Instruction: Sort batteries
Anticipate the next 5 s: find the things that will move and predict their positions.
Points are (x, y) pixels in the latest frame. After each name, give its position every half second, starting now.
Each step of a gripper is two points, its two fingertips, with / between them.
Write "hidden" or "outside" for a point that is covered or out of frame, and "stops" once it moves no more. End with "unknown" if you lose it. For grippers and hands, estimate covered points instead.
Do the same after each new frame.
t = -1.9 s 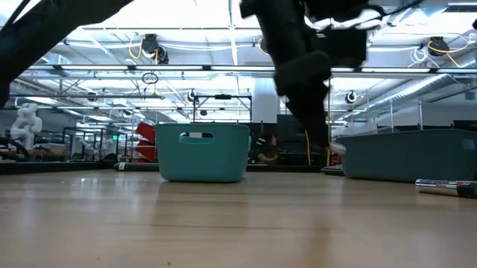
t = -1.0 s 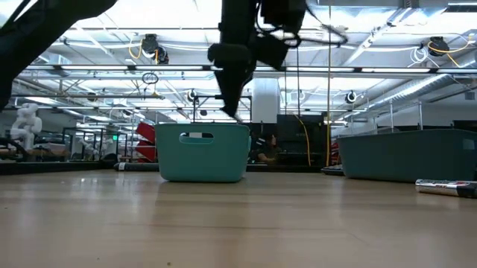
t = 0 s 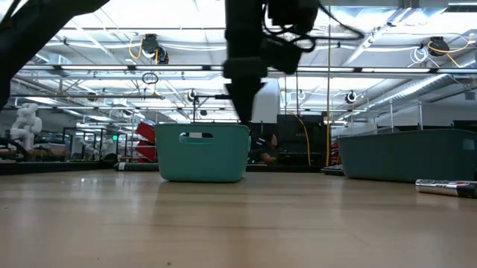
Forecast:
silver and black battery: (447, 188) (447, 188) (447, 188) (447, 188) (449, 188) (417, 177) (322, 135) hidden hidden hidden hidden
robot's left gripper: (246, 126)/(245, 130) (338, 119)/(341, 122) (426, 163)/(445, 171) (457, 153)/outside (436, 197)/(446, 205) (416, 194)/(419, 197) (328, 124)/(329, 126) (221, 119)/(219, 121) (198, 142)/(195, 144) (200, 139)/(196, 144) (245, 111)/(242, 114)

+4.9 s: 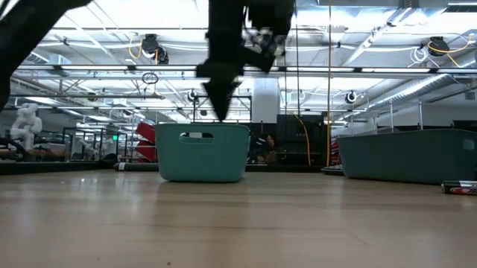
robot's left gripper: (224, 119)/(220, 124) (309, 71)/(307, 74) (335, 66)/(337, 62) (327, 83)/(333, 80) (332, 72)/(350, 65) (326, 74)/(351, 62) (326, 71)/(353, 57) (287, 44)/(306, 44) (233, 27)/(242, 30) (193, 16)/(199, 15) (183, 11)/(188, 11)
robot's right gripper: outside outside outside outside outside outside outside outside (332, 109)/(330, 109) (241, 69)/(241, 69) (212, 75)/(212, 76)

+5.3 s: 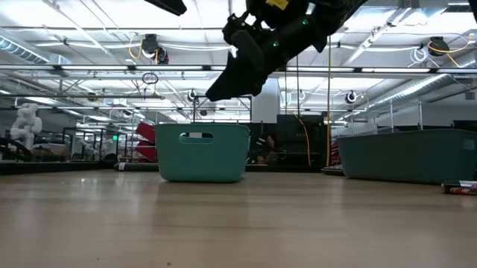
robot's left gripper: (183, 14)/(188, 13) (180, 19)/(184, 19) (205, 27)/(211, 23) (231, 66)/(239, 64) (242, 61)/(253, 54) (238, 58)/(251, 51) (236, 56)/(249, 49) (231, 63)/(244, 56) stops
robot's right gripper: (208, 94)/(210, 97) (240, 60)/(245, 65) (301, 85)/(300, 89) (340, 78)/(337, 83) (402, 122)/(386, 122) outside/(459, 157) outside outside outside outside outside

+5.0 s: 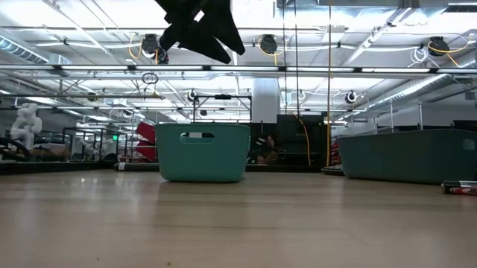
silver and black battery: hidden (471, 162) (369, 136) (241, 105) hidden hidden hidden hidden hidden hidden hidden
silver and black battery: (465, 190) (407, 184) (390, 182) (384, 180) stops
silver and black battery: (464, 185) (449, 184) (438, 183) (428, 181) stops
silver and black battery: hidden (473, 187) (461, 185) (446, 182) stops
robot's left gripper: (231, 62)/(245, 53) (231, 63)/(245, 53) (227, 51)/(240, 46) (191, 65)/(199, 70) (168, 58)/(173, 53) (170, 59)/(176, 53) (201, 0)/outside (204, 3)/outside outside (212, 9)/(216, 1) (205, 25)/(209, 20)
robot's right gripper: outside outside (325, 128)/(325, 128) (239, 104)/(239, 104) (202, 115)/(204, 115) (269, 108)/(269, 107) (336, 140)/(333, 139) (366, 152)/(360, 151) (382, 173)/(376, 172) (386, 173)/(378, 171) (386, 188)/(374, 183)

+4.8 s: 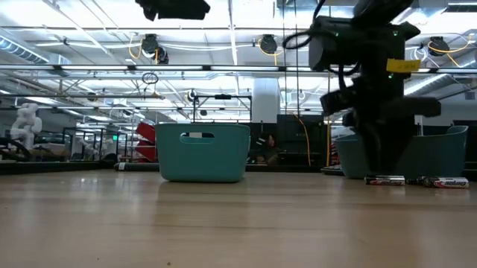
silver and black battery: (385, 180) (386, 180) (368, 171) (279, 129) (226, 98) (218, 95) hidden hidden hidden hidden hidden
robot's left gripper: (206, 17)/(211, 10) (204, 19)/(208, 13) (199, 13)/(203, 7) outside (194, 3)/outside (193, 9)/outside (193, 22)/(197, 10) (202, 23)/(207, 12) (207, 30)/(211, 21) (207, 38)/(212, 30) (213, 16)/(217, 7)
robot's right gripper: (384, 175)/(374, 172) (383, 189)/(376, 187) (375, 186)/(374, 185) (254, 112)/(254, 112) (220, 94)/(221, 95) (213, 93)/(213, 94) (213, 89)/(215, 94) (256, 60)/(256, 66) (280, 81)/(279, 85) (292, 101)/(287, 106) (396, 102)/(382, 110)

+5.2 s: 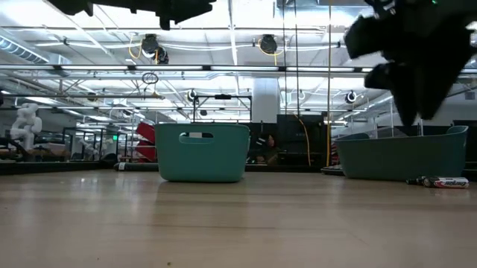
silver and black battery: (446, 182) (446, 182) (446, 182) (446, 182) (451, 183) (432, 181) (314, 143) (237, 110) (215, 101) (211, 106) (213, 108)
robot's left gripper: (213, 7)/outside (212, 2)/outside (213, 6)/outside (213, 13)/(217, 4) (213, 14)/(217, 5) (213, 15)/(217, 5) (220, 5)/outside outside (199, 14)/(204, 5) (201, 5)/outside (202, 3)/outside
robot's right gripper: (425, 120)/(409, 126) (447, 151)/(432, 152) (443, 171)/(427, 169) (443, 185)/(428, 182) (445, 197)/(437, 195) (407, 186)/(405, 185) (280, 138)/(280, 138) (227, 93)/(228, 93) (205, 86)/(205, 87) (205, 94)/(206, 95) (206, 96)/(208, 98)

